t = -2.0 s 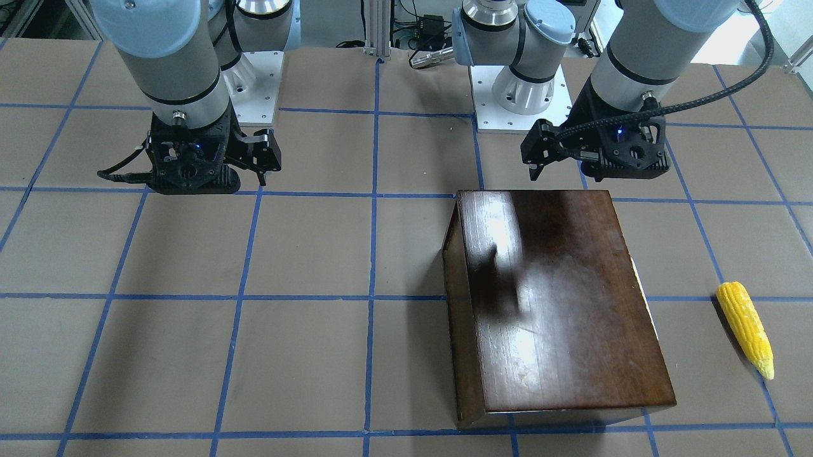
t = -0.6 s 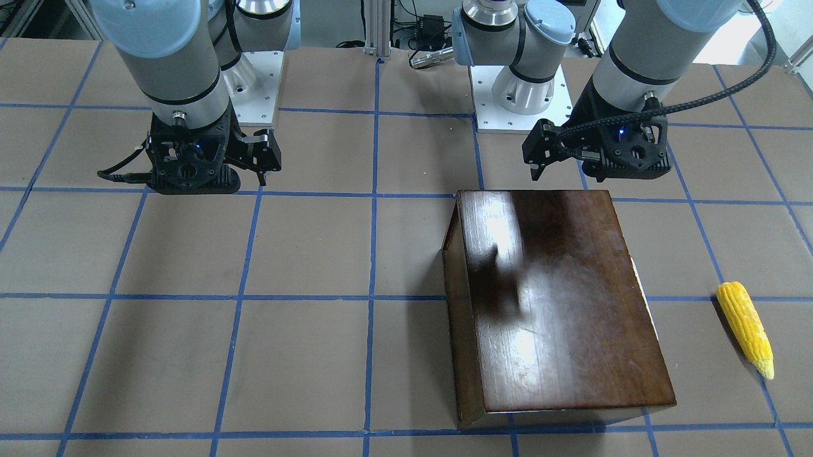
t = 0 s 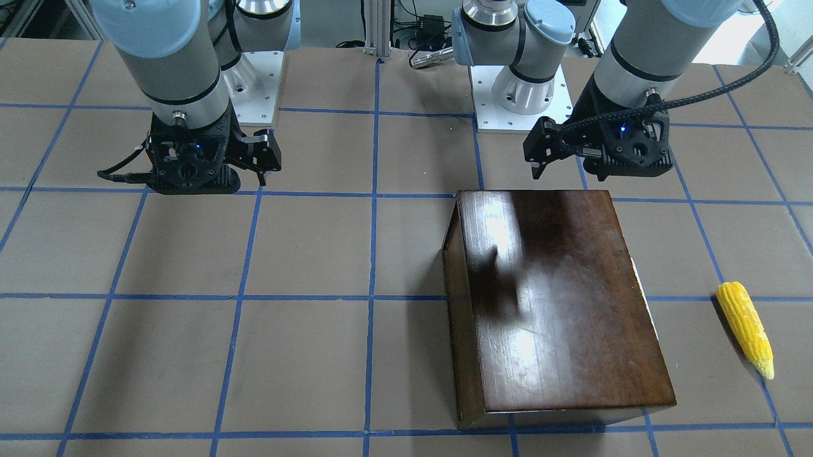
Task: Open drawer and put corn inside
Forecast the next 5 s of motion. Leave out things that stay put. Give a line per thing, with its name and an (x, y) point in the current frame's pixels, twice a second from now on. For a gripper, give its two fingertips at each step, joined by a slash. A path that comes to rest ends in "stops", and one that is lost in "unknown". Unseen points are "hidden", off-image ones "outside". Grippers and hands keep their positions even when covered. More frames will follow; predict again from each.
robot's left gripper: (594, 177)/(536, 175) (604, 177)/(544, 175) (613, 184)/(553, 184) (614, 194)/(553, 194) (601, 188)/(541, 186) (599, 181)/(539, 179) (599, 180)/(539, 179) (599, 179)/(539, 177) (607, 181)/(547, 180) (637, 189)/(579, 192) (680, 199)/(624, 202)

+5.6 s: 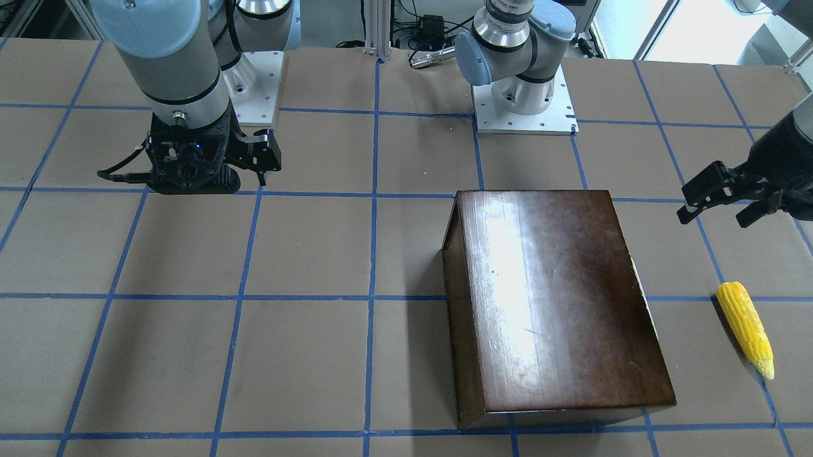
robot's left gripper: (735, 224)/(680, 220) (737, 254)/(687, 246) (718, 278)/(677, 271) (696, 290)/(660, 284) (674, 292)/(642, 287) (664, 294)/(634, 289) (658, 295)/(628, 291) (653, 296)/(623, 292) (649, 297)/(620, 293) (653, 301)/(623, 296) (661, 305)/(630, 301)

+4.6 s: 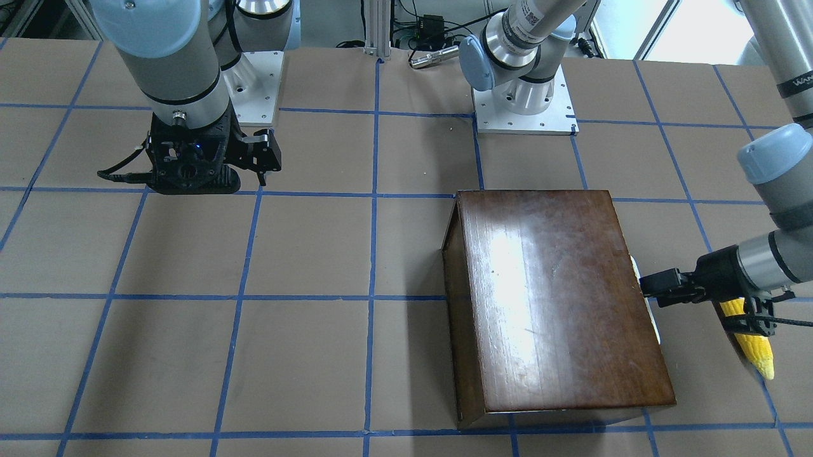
wooden drawer: (567, 302) (572, 302) (577, 302) (582, 302) (592, 302) (601, 302) (610, 302) (618, 302) (625, 302) (631, 302) (637, 302)
robot's left gripper: (654, 302)/(624, 297) (662, 306)/(631, 301) (669, 308)/(637, 303) (677, 308)/(643, 304) (690, 308)/(658, 305) (696, 308)/(664, 305) (706, 307)/(675, 305) (713, 306)/(681, 303) (724, 310)/(691, 307) (732, 312)/(699, 308) (738, 311)/(704, 308)

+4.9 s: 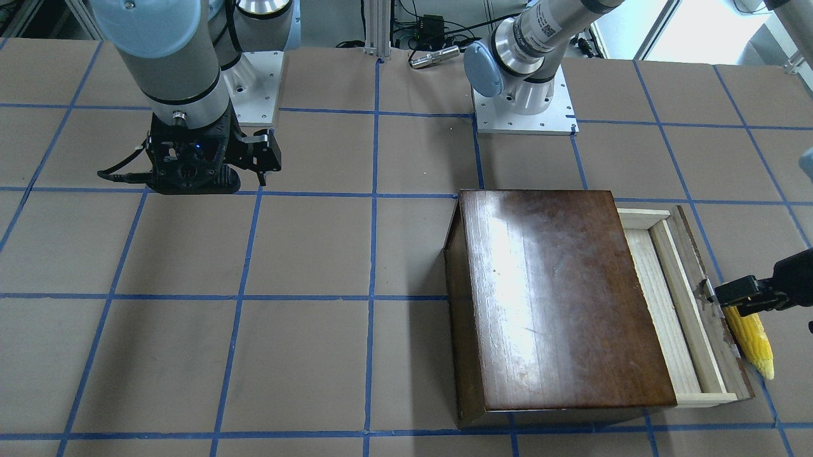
yellow corn cob: (746, 329) (746, 329) (746, 329) (746, 329) (746, 329) (746, 329) (746, 329) (759, 326) (778, 321) (798, 317) (770, 310)
robot's left gripper: (736, 312)/(702, 308) (744, 307)/(711, 305) (760, 304)/(726, 302) (796, 299)/(758, 298) (789, 302)/(752, 304) (777, 313)/(740, 316) (766, 318)/(730, 322) (756, 321)/(725, 325) (759, 324)/(743, 326) (801, 318)/(782, 320) (806, 299)/(791, 299)

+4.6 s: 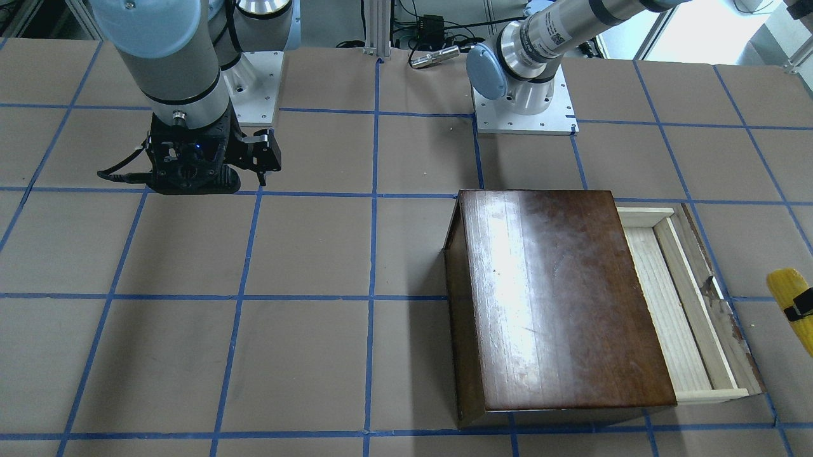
yellow corn cob: (800, 316) (765, 309) (730, 301) (698, 295) (683, 300) (668, 305) stops
robot's left gripper: (805, 316)/(786, 317) (803, 296)/(788, 295) (751, 288)/(736, 288) (697, 288)/(684, 289) (680, 294)/(667, 295) (668, 298)/(655, 299) (669, 297)/(645, 299) (692, 287)/(647, 290) (708, 271)/(658, 273) (674, 238)/(612, 235) (612, 207)/(550, 202)

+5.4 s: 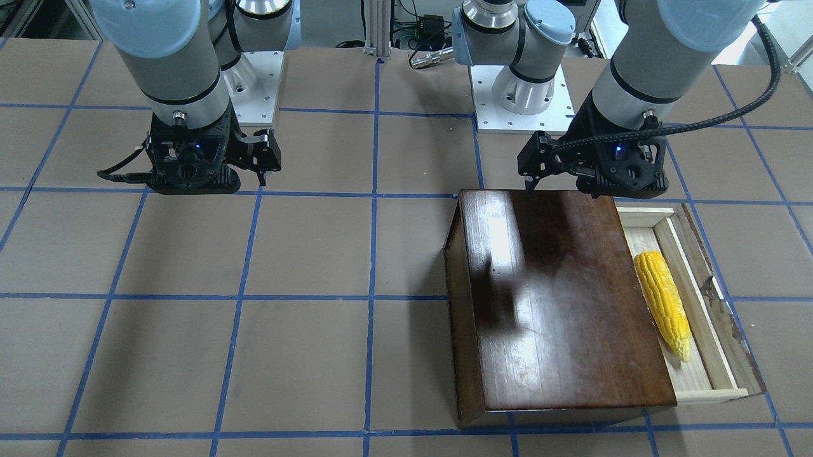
robot's left gripper: (590, 194)/(530, 189) (583, 182)/(525, 177) (581, 175)/(523, 174) (580, 173)/(522, 173) (581, 173)/(523, 172) (581, 174)/(523, 174) (580, 176)/(522, 176) (582, 180)/(525, 180) stops

